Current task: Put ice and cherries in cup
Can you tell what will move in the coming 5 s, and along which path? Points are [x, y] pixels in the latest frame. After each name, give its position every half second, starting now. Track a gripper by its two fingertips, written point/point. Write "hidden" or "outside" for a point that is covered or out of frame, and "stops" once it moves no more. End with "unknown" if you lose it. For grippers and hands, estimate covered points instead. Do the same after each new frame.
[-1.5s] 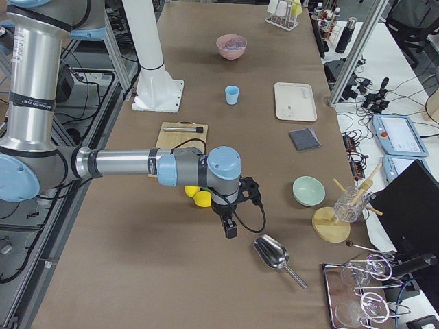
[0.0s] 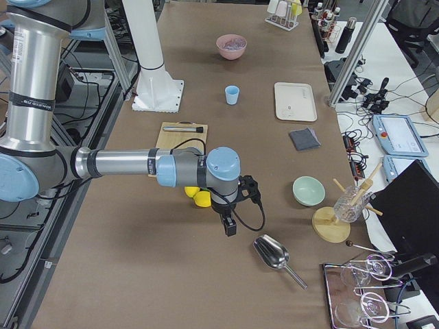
robot's left gripper: outside outside outside outside outside/[237, 1] [239, 9]/[234, 14] [239, 20]/[233, 25] [236, 30]/[232, 33] [233, 35]/[229, 38] [230, 38]/[225, 41] [228, 40]/[223, 43]
robot's right gripper: [220, 210]/[228, 232] [219, 209]/[228, 231] [220, 207]/[229, 229] [219, 203]/[227, 226] [215, 197]/[224, 220] [213, 195]/[222, 218] [213, 195]/[221, 218] [213, 195]/[221, 218] [212, 196]/[220, 219] [211, 199]/[219, 222] [210, 201]/[218, 224]

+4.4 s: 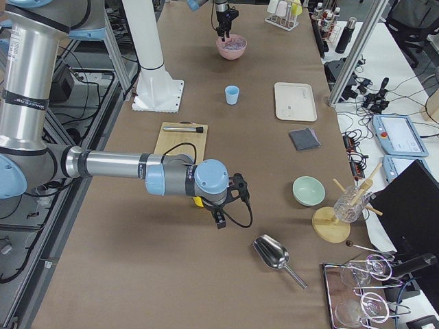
clear ice cube: [224, 45] [224, 45] [224, 45] [224, 45] [224, 45] [224, 45] [223, 43] [224, 42] [227, 44] [230, 56] [232, 71]
robot's left gripper: [230, 37]/[226, 41] [228, 40]/[224, 43] [227, 41]/[223, 44] [226, 42]/[222, 45] [226, 42]/[223, 45] [226, 43]/[223, 45] [226, 42]/[224, 44] [226, 37]/[225, 38] [230, 43]/[229, 44] [230, 57]/[230, 59] [234, 72]/[234, 74]

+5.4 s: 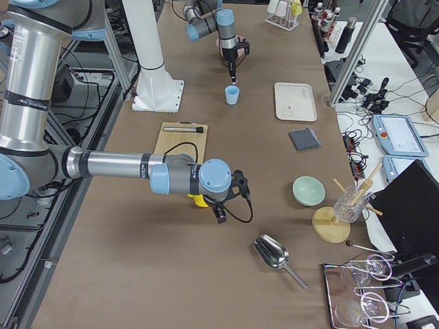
robot's left gripper: [235, 80]/[234, 82] [234, 84]/[234, 86] [235, 80]/[233, 86] [237, 63]/[234, 69] [239, 41]/[234, 47] [235, 34]/[229, 39] [236, 38]/[230, 42] [238, 42]/[232, 46] [237, 44]/[232, 48] stops

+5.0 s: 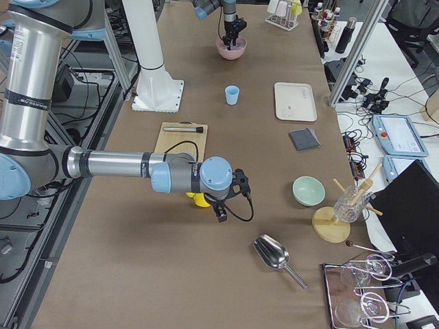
clear ice cube: [231, 49] [231, 48] [231, 47] [230, 57] [229, 69] hidden hidden hidden hidden hidden hidden
robot's left gripper: [236, 46]/[231, 50] [234, 47]/[231, 49] [233, 46]/[231, 47] [235, 46]/[233, 47] [230, 66]/[229, 67] [230, 81]/[229, 83] [231, 83]/[229, 86] [237, 65]/[233, 72] [237, 45]/[232, 51] [232, 36]/[227, 43] [231, 41]/[228, 46]
robot's right gripper: [211, 193]/[219, 215] [212, 192]/[220, 214] [212, 191]/[220, 213] [215, 184]/[222, 207] [218, 171]/[225, 193] [220, 159]/[227, 179] stops

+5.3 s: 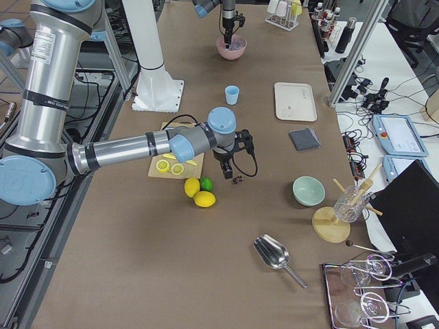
clear ice cube: [227, 48] [227, 48] [227, 48] [227, 48] [227, 48] [228, 47] [231, 44] [231, 60] [232, 76] [233, 85] hidden
robot's left gripper: [231, 44]/[229, 48] [231, 45]/[229, 48] [231, 45]/[229, 48] [231, 45]/[229, 49] [230, 46]/[229, 48] [228, 45]/[227, 46] [232, 42]/[232, 43] [233, 61]/[233, 62] [233, 78]/[232, 79] [234, 83]/[233, 85] [235, 78]/[234, 84]
robot's right gripper: [221, 157]/[227, 176] [221, 156]/[227, 175] [220, 156]/[226, 175] [220, 156]/[226, 176] [220, 157]/[226, 176] [220, 157]/[226, 176] [220, 157]/[226, 176] [222, 157]/[228, 176] [224, 161]/[230, 180] [225, 163]/[230, 182] [228, 166]/[235, 183]

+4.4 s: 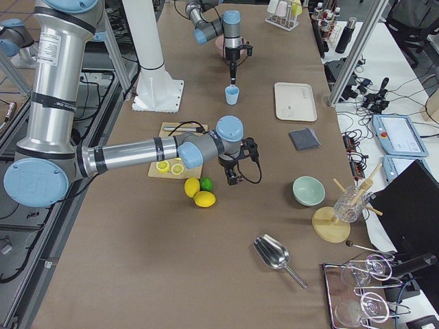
dark red cherries: [237, 180] [237, 180] [237, 180] [237, 180] [238, 179] [238, 178] [242, 164] [244, 145] [241, 119] [237, 103] [232, 86]
robot's left gripper: [234, 83]/[233, 85] [235, 79]/[234, 84] [237, 77]/[236, 83] [237, 77]/[236, 83] [237, 78]/[236, 83] [236, 78]/[235, 83] [236, 77]/[235, 82] [235, 65]/[234, 70] [242, 48]/[239, 53] [247, 34]/[242, 39] [248, 32]/[242, 37]
robot's right gripper: [225, 163]/[230, 182] [228, 165]/[234, 183] [234, 168]/[241, 183] [235, 169]/[241, 180] [235, 176]/[240, 183] [238, 178]/[238, 178] [240, 167]/[240, 167] [245, 141]/[245, 141] [240, 112]/[240, 112] [232, 87]/[232, 87] [229, 80]/[229, 80]

